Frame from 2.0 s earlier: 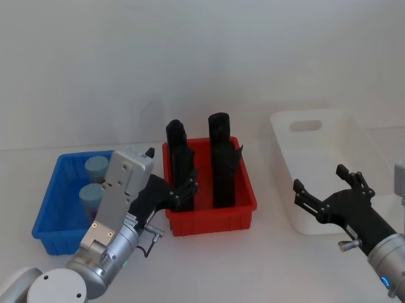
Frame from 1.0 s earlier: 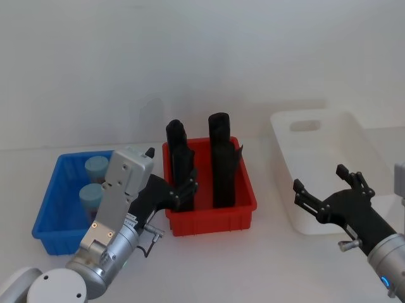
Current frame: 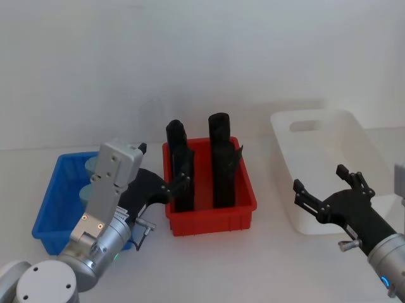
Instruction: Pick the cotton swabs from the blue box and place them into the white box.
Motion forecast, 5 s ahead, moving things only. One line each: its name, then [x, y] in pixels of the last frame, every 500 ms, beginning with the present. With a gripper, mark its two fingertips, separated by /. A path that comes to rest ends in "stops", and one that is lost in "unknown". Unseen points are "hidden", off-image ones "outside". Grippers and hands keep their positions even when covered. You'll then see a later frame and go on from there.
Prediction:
cotton swab jar with light blue lid: [95, 205] [95, 205] [95, 205] [95, 205] [95, 205] [95, 205] [95, 200] [96, 187] [101, 175] [122, 164] [150, 161]
robot's left gripper: [142, 149]/[183, 167] [118, 147]/[157, 161] [95, 157]/[131, 167] [82, 170]/[117, 177] [73, 180]/[108, 187] [73, 187]/[107, 193] [80, 189]/[105, 193] [80, 178]/[104, 183] [85, 154]/[108, 161] [108, 141]/[131, 152] [145, 134]/[165, 149]

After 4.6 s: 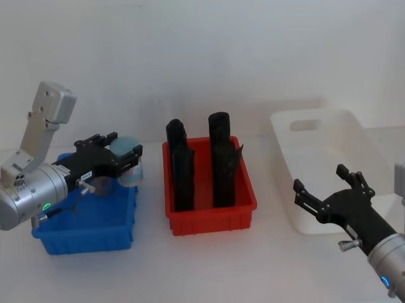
cotton swab jar with light blue lid: [127, 162] [155, 161] [184, 161] [198, 161] [201, 161] [202, 161] [201, 161] [201, 160] [210, 157] [235, 147] [259, 138]
robot's left gripper: [115, 139]/[137, 151] [155, 133]/[175, 149] [184, 132]/[201, 149] [192, 132]/[209, 150] [194, 132]/[211, 150] [195, 132]/[212, 150] [195, 132]/[212, 150] [195, 132]/[212, 150] [194, 130]/[214, 152] [190, 128]/[216, 155] [190, 128]/[216, 155]
robot's right gripper: [296, 183]/[337, 168] [296, 183]/[337, 168] [296, 183]/[337, 168] [284, 184]/[324, 166] [249, 189]/[287, 163] [221, 189]/[256, 159] [211, 181]/[245, 153] [195, 177]/[222, 154] [190, 173]/[211, 156] [192, 171]/[213, 154] [225, 155]/[247, 141]

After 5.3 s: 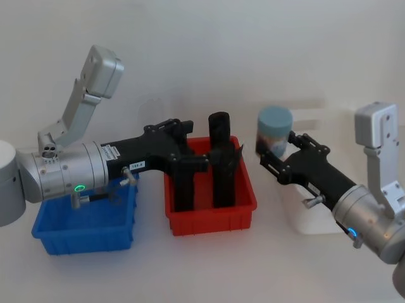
cotton swab jar with light blue lid: [273, 133] [313, 136] [344, 143] [340, 168] [336, 187] stops
robot's left gripper: [190, 128]/[216, 155] [190, 128]/[216, 155] [190, 128]/[216, 155] [190, 128]/[216, 155] [190, 128]/[216, 155] [190, 128]/[216, 155] [190, 128]/[216, 155] [190, 128]/[216, 155] [190, 128]/[216, 155] [190, 129]/[215, 156] [184, 135]/[214, 161]
robot's right gripper: [259, 145]/[283, 133] [312, 137]/[337, 131] [331, 149]/[355, 145] [327, 153]/[361, 148] [329, 145]/[366, 139] [331, 139]/[369, 134] [332, 137]/[370, 132] [333, 137]/[371, 131] [333, 137]/[371, 131] [332, 138]/[370, 132] [321, 152]/[360, 144]

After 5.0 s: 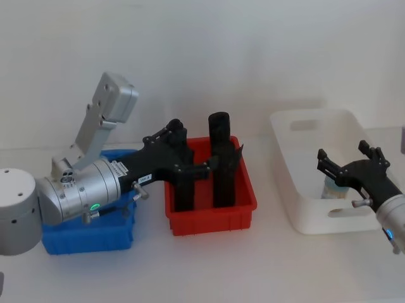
black roll of garbage bags: [224, 175] [224, 175] [224, 175] [224, 175] [224, 175] [224, 175] [224, 175] [224, 175] [224, 175] [224, 170] [224, 164]
robot's left gripper: [184, 135]/[214, 161] [176, 140]/[209, 165] [166, 146]/[203, 169] [156, 151]/[196, 172] [152, 153]/[193, 173] stops
robot's right gripper: [321, 152]/[360, 144] [306, 170]/[347, 158] [297, 183]/[338, 168] [296, 183]/[337, 168] [296, 183]/[337, 168] [295, 183]/[336, 168] [277, 185]/[315, 167] [253, 178]/[286, 158] [227, 172]/[256, 150] [211, 169]/[236, 149] [210, 160]/[224, 149]

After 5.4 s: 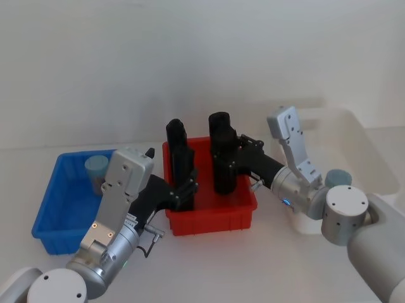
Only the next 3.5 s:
black roll of garbage bags: [225, 160] [246, 133] [270, 112] [296, 119] [304, 137] [312, 169] [316, 171] [317, 172]
robot's right gripper: [212, 148]/[226, 137] [225, 117]/[241, 106] [257, 96]/[277, 85] [284, 104]/[304, 95] [291, 115]/[311, 106] [291, 125]/[321, 111] [290, 130]/[327, 111] [290, 130]/[328, 112]

